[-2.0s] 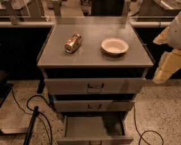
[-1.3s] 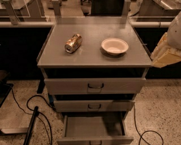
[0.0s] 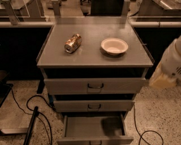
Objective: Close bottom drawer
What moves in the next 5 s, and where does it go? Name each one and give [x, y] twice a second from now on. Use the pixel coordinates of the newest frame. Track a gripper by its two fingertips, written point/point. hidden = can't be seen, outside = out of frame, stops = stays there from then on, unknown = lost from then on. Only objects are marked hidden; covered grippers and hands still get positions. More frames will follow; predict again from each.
robot gripper with yellow fingers: [145, 84]/[148, 80] [146, 102]/[148, 98] [145, 112]/[147, 108] [142, 123]/[144, 119] [138, 134]/[140, 130] [134, 137]/[136, 133] [129, 137]/[131, 134] [126, 138]/[128, 135] [124, 140]/[126, 138] [122, 144]/[124, 142] [122, 144]/[124, 143]

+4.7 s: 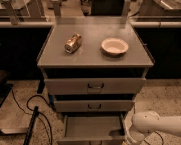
robot gripper with yellow fingers: [122, 144]/[124, 143] [122, 144]/[123, 144] [121, 144]/[122, 144] [120, 144]/[122, 144] [120, 144]/[121, 144] [119, 144]/[121, 144] [118, 144]/[119, 144] [117, 144]/[119, 142] [117, 143]/[118, 141] [118, 142]/[117, 140] [116, 143]/[117, 138]

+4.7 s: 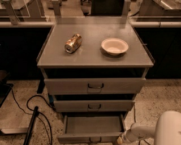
gray drawer with black handle: [94, 127] [94, 127] [94, 127] [94, 127] [94, 127] [94, 127] [94, 126] [94, 125] [94, 124] [94, 124] [94, 123]
robot gripper with yellow fingers: [118, 142]/[117, 139] [115, 143]/[117, 138] [112, 143]/[117, 137] [111, 143]/[116, 136] [114, 143]/[116, 137] [117, 142]/[116, 139] [116, 140]/[116, 137] [114, 139]/[115, 136] [114, 139]/[115, 135] [113, 140]/[115, 135] [111, 141]/[116, 133]

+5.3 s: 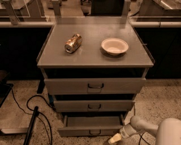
robot gripper with yellow fingers: [109, 142]/[116, 131] [111, 141]/[115, 133] [112, 140]/[115, 134] [113, 139]/[115, 136] [113, 141]/[114, 138] [112, 142]/[112, 139] [112, 141]/[112, 138] [112, 138]/[112, 136] [112, 137]/[112, 134] stops

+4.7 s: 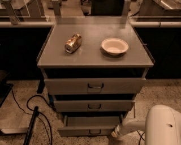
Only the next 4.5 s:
gray drawer with black handle: [94, 121] [94, 121] [94, 118] stops
robot gripper with yellow fingers: [113, 136]/[112, 133] [111, 137]/[112, 132] [106, 141]/[114, 127] [108, 139]/[113, 129] [110, 137]/[112, 131] [112, 135]/[112, 132] [112, 133]/[111, 131] [112, 130]/[111, 128] stops

